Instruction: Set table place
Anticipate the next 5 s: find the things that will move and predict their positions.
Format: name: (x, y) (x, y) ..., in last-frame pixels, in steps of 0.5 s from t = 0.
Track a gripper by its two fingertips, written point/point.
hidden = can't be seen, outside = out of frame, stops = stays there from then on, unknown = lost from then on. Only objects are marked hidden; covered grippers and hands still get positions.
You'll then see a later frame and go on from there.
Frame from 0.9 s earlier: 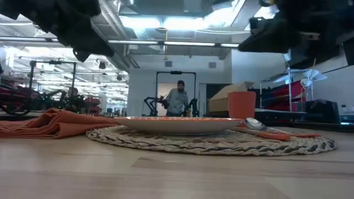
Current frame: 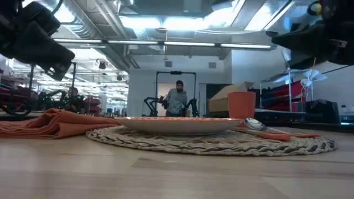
left gripper: (74, 55)/(71, 61) (72, 56)/(69, 62) (78, 58)/(76, 63) (96, 62)/(95, 65) (94, 54)/(93, 56) (92, 45)/(91, 47) (94, 43)/(93, 45) (97, 43)/(96, 45) (98, 44)/(97, 46) (98, 49)/(97, 51) (98, 49)/(97, 51)
right gripper: (272, 39)/(273, 41) (276, 39)/(277, 41) (278, 43)/(279, 45) (276, 53)/(277, 55) (277, 50)/(278, 53) (277, 47)/(278, 50) (275, 51)/(276, 54) (272, 57)/(273, 59) (273, 50)/(275, 52) (281, 45)/(282, 48) (289, 38)/(290, 41)

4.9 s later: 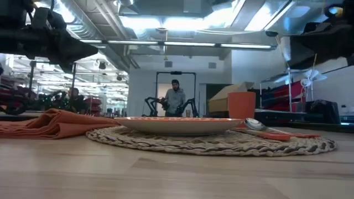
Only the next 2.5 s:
right gripper: (289, 38)/(290, 41) (287, 39)/(288, 41) (276, 49)/(277, 51) stops

